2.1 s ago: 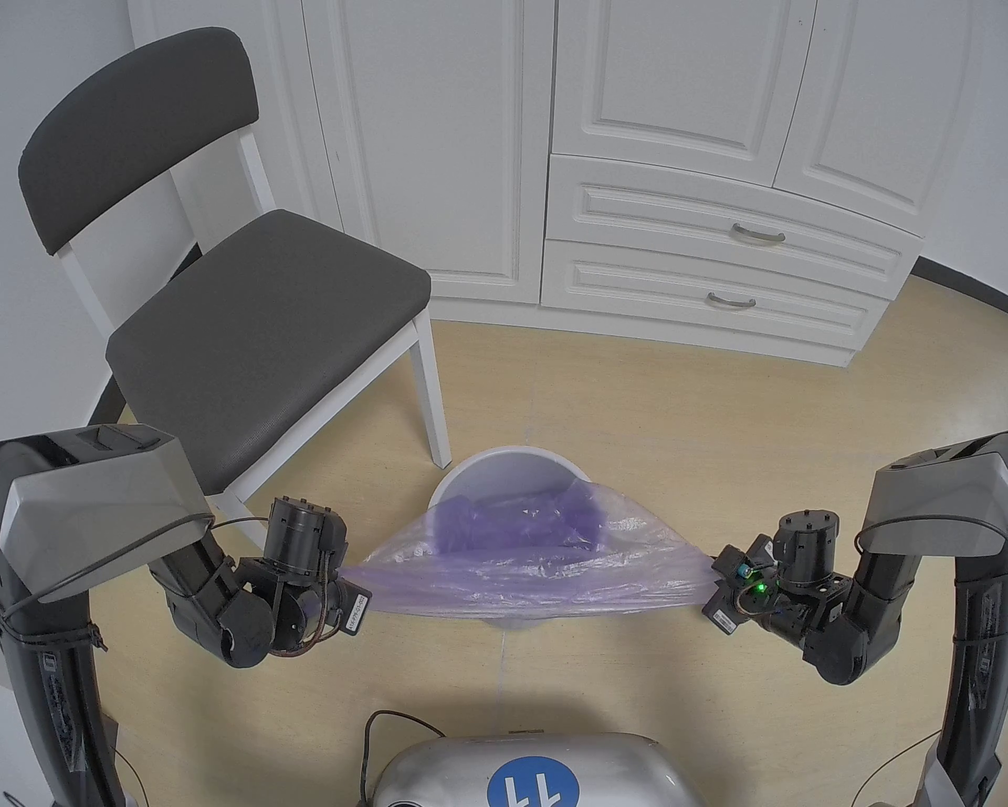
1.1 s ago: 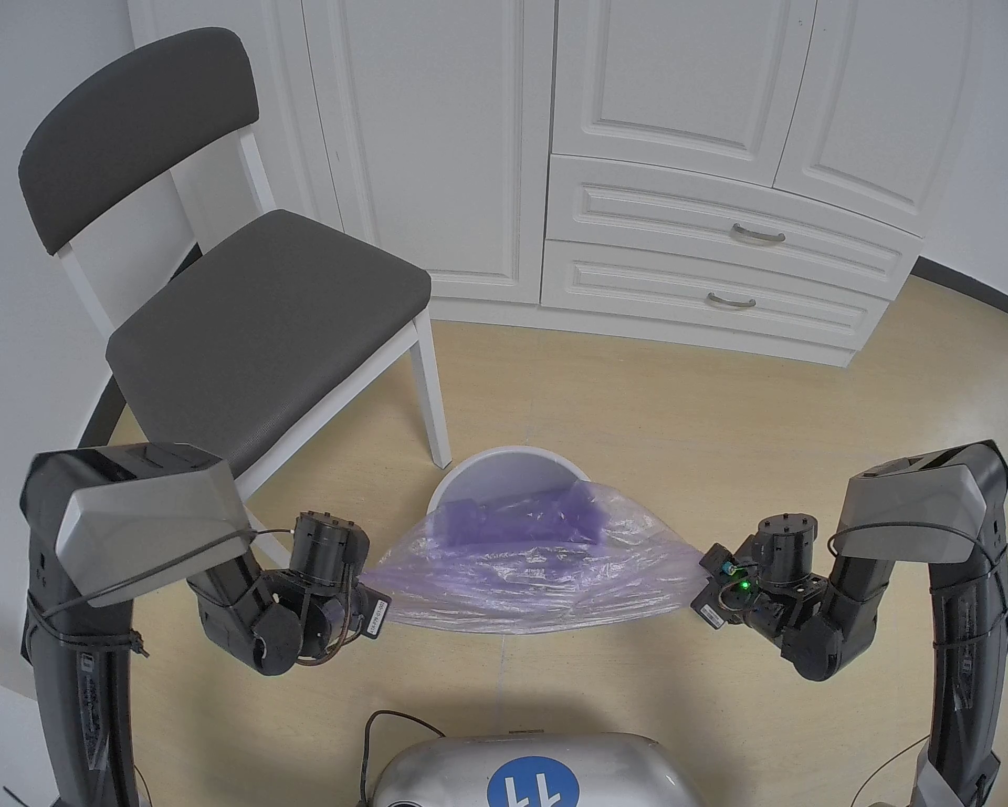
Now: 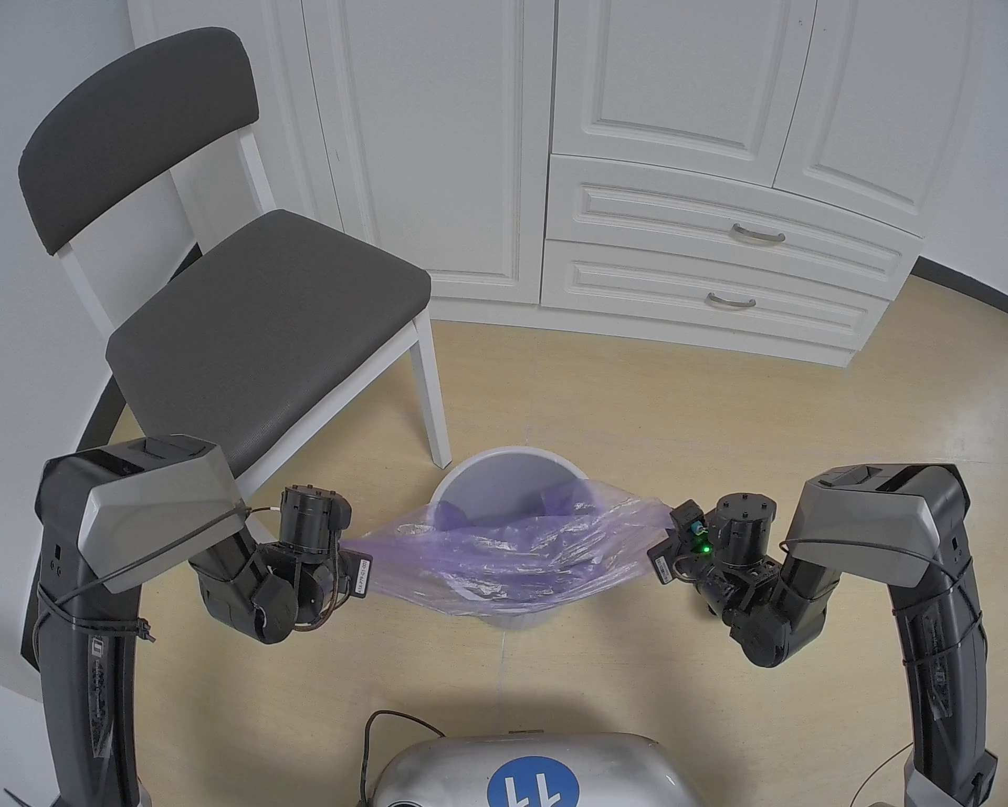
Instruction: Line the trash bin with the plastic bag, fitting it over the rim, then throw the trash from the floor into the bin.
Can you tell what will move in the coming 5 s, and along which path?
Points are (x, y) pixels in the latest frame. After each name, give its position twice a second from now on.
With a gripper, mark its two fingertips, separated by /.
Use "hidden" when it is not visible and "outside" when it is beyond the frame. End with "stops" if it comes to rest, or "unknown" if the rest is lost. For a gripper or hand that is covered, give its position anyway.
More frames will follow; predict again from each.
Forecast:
purple plastic bag: (512, 550) (512, 558) (518, 567) (529, 570) (528, 567) (526, 564) stops
robot's left gripper: (336, 550)/(340, 551) (341, 559)/(344, 560) (348, 558)/(352, 559) (358, 557)/(362, 558) (352, 565)/(356, 567) (349, 561)/(352, 562) (376, 516)/(380, 516) (386, 506)/(394, 506) (342, 518)/(416, 528) (324, 490)/(401, 499) (316, 470)/(395, 478)
robot's right gripper: (664, 515)/(667, 513) (652, 528)/(655, 527) (612, 554)/(668, 509) (662, 561)/(698, 521) (690, 546)/(717, 516) (699, 529)/(727, 501) (631, 498)/(690, 467) (546, 613)/(607, 552) (528, 615)/(590, 558) (507, 594)/(575, 546) (507, 586)/(574, 542)

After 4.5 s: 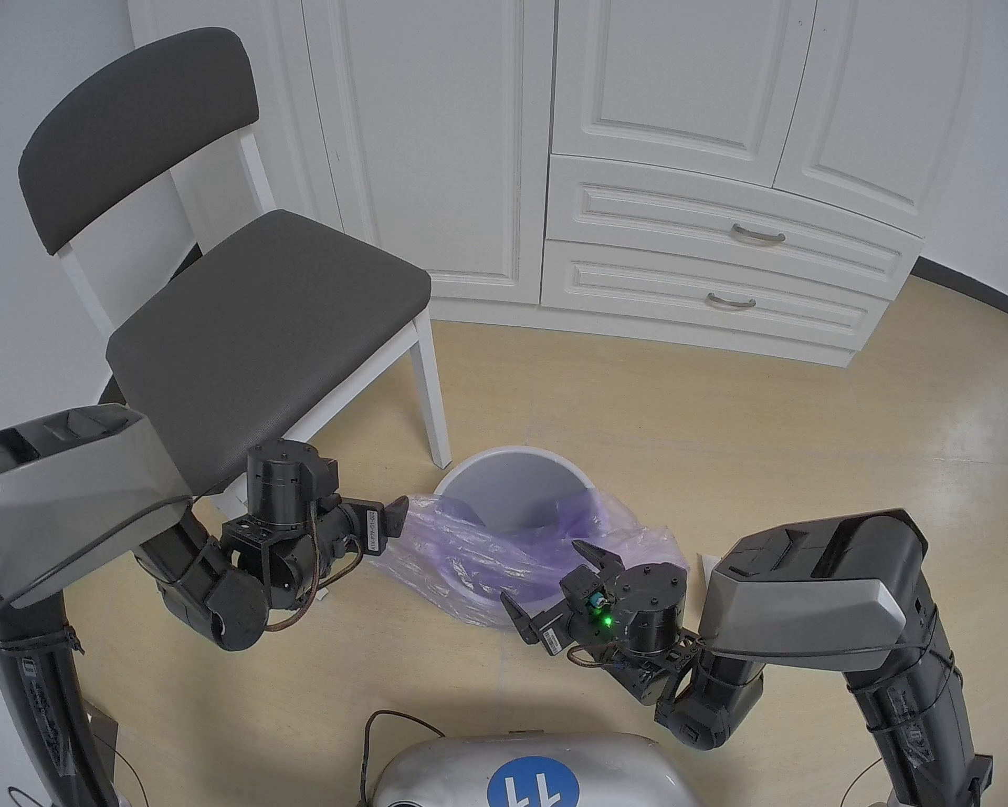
purple plastic bag: (521, 560) (520, 560) (518, 561) (521, 540) (523, 519) (526, 512) (520, 508) (517, 512) (515, 517) stops
robot's left gripper: (324, 490)/(401, 499) (316, 470)/(395, 478) (301, 447)/(381, 453) (288, 419)/(370, 421) (262, 390)/(346, 388) (262, 389)/(346, 388) (264, 398)/(349, 401) (269, 386)/(355, 393) (319, 439)/(406, 467) (364, 445)/(450, 457) (375, 464)/(462, 472)
robot's right gripper: (507, 594)/(575, 546) (507, 586)/(574, 542) (539, 540)/(543, 538) (522, 439)/(525, 437) (524, 387)/(528, 386) (532, 368)/(536, 367) (498, 357)/(565, 337) (499, 451)/(569, 410) (561, 470)/(641, 438) (591, 446)/(670, 424) (582, 479)/(657, 464)

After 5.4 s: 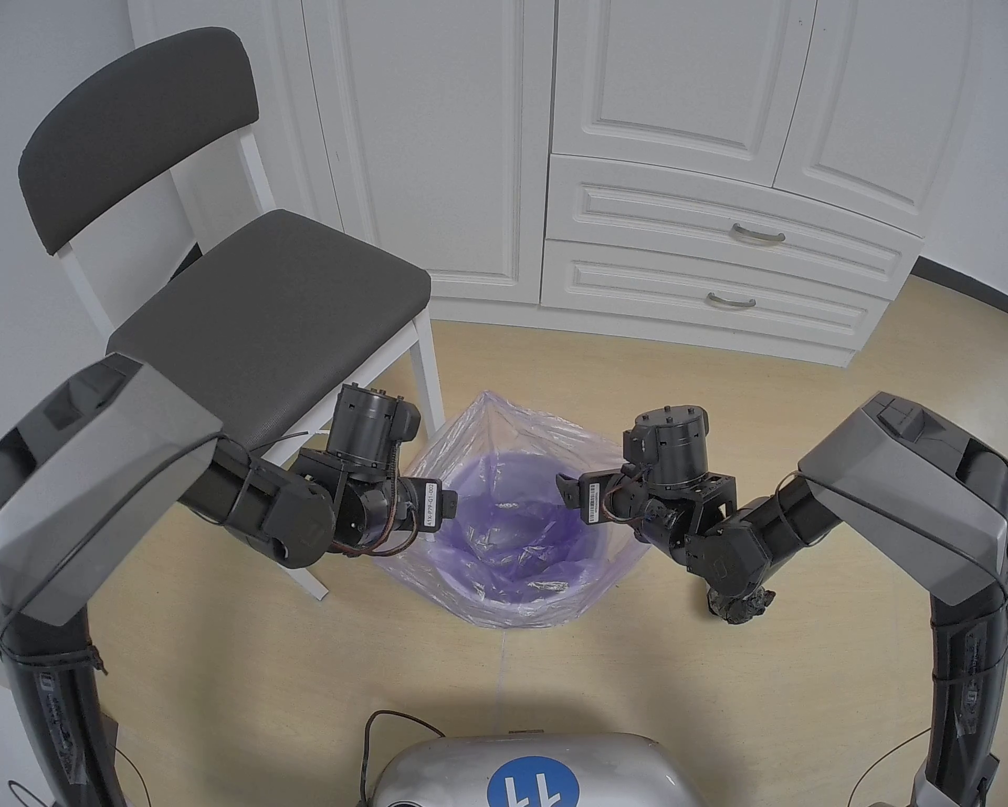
robot's left gripper: (372, 491)/(451, 497) (363, 485)/(434, 478) (360, 465)/(428, 448) (362, 463)/(427, 444) (361, 467)/(423, 448) (356, 498)/(418, 482) (346, 490)/(410, 476) (336, 511)/(407, 518) (329, 530)/(397, 538) (338, 555)/(404, 565) (337, 558)/(402, 568)
robot's right gripper: (563, 477)/(637, 467) (577, 460)/(646, 455) (579, 433)/(645, 435) (585, 434)/(649, 438) (594, 437)/(654, 443) (598, 442)/(657, 448) (596, 440)/(657, 447) (620, 472)/(684, 465) (634, 499)/(696, 489) (625, 529)/(685, 517) (622, 538)/(682, 525)

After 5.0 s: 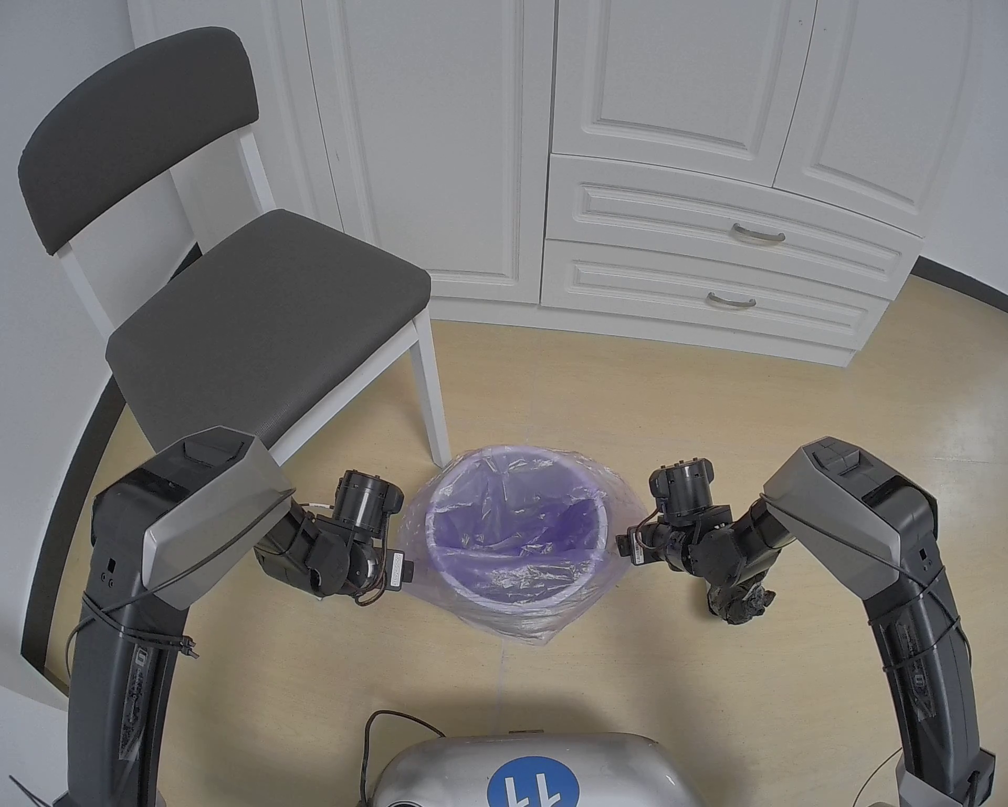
robot's left gripper: (337, 558)/(402, 568) (321, 551)/(390, 571) (302, 512)/(378, 536) (255, 448)/(337, 465) (171, 374)/(252, 378) (162, 366)/(242, 369) stops
robot's right gripper: (622, 538)/(682, 525) (644, 522)/(707, 502) (599, 501)/(672, 483) (521, 487)/(600, 466) (467, 563)/(540, 542) (485, 621)/(558, 596) (457, 616)/(533, 590) (447, 626)/(522, 599) (429, 662)/(503, 629) (441, 585)/(515, 563) (460, 610)/(533, 586)

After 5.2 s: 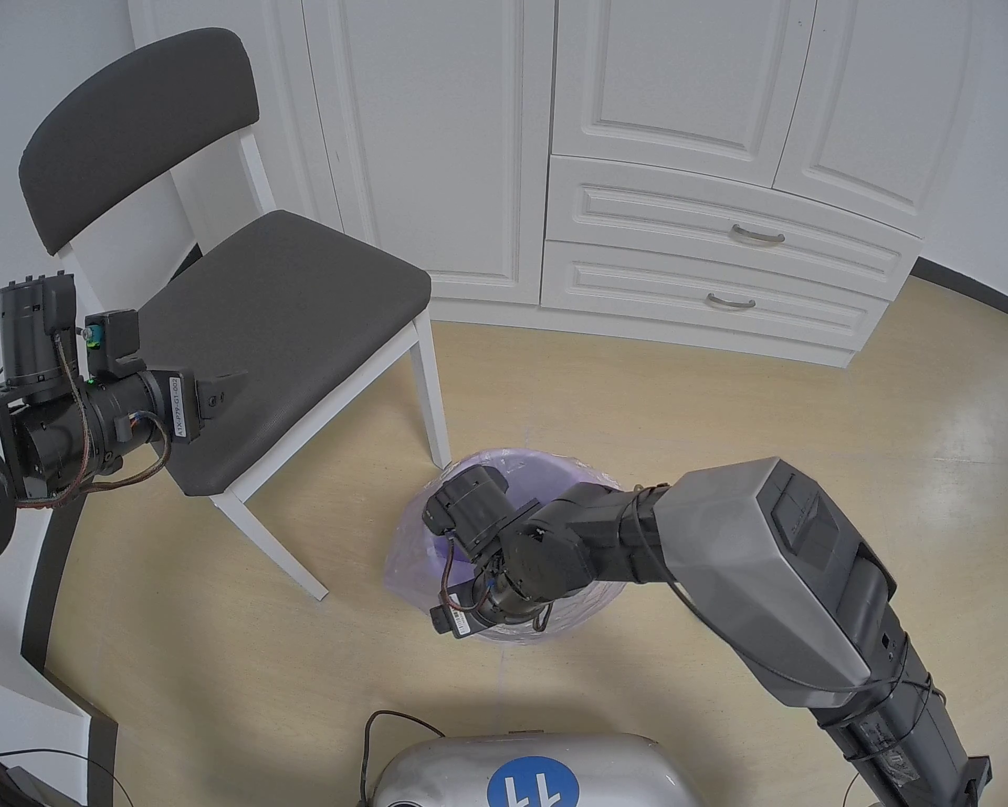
robot's right gripper: (442, 624)/(516, 597) (419, 660)/(493, 627) (456, 598)/(530, 573) (464, 614)/(537, 594) (436, 639)/(510, 614) (421, 655)/(495, 627) (431, 671)/(502, 642) (425, 642)/(501, 612) (417, 608)/(491, 585) (399, 633)/(473, 606) (397, 647)/(470, 618)

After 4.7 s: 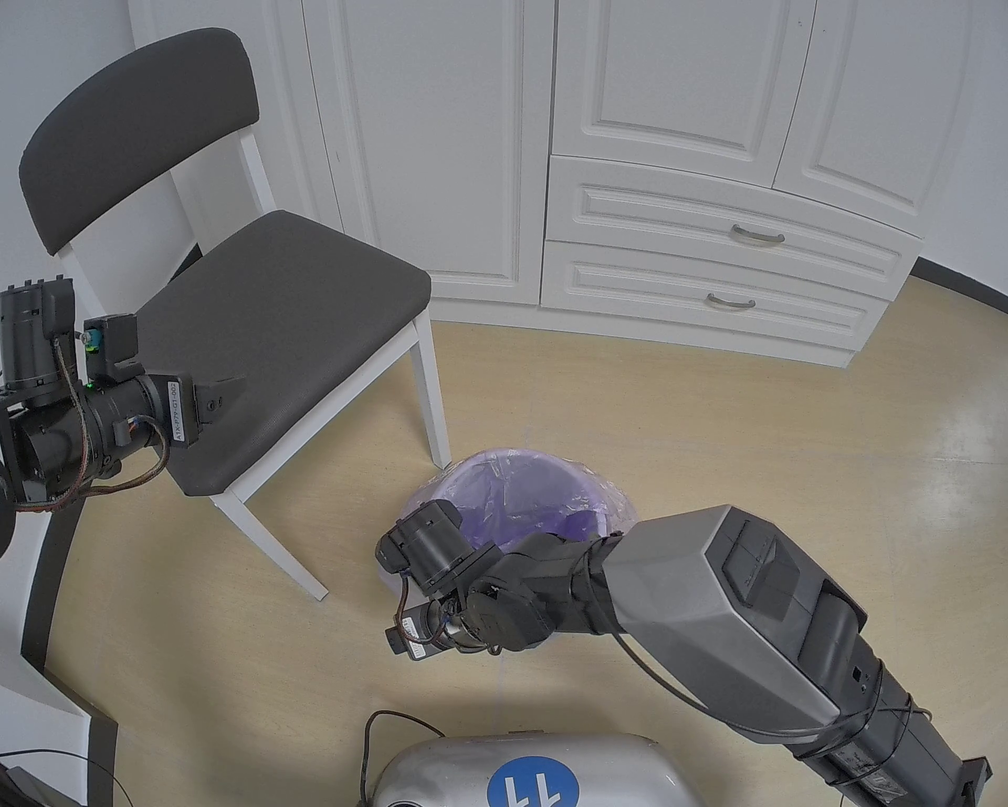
robot's left gripper: (159, 376)/(239, 380) (158, 376)/(239, 380) (159, 375)/(239, 379) (158, 375)/(238, 379) (160, 378)/(241, 382) (162, 380)/(242, 384) (164, 381)/(244, 386) (166, 384)/(247, 389) (210, 441)/(293, 459) (321, 560)/(396, 589) (346, 539)/(411, 559)
robot's right gripper: (396, 638)/(470, 610) (403, 657)/(474, 628) (417, 664)/(487, 636) (398, 602)/(478, 569) (425, 528)/(499, 508) (463, 532)/(531, 520) (469, 500)/(535, 494) (440, 520)/(514, 506) (511, 566)/(595, 541) (660, 480)/(735, 473) (712, 439)/(775, 442)

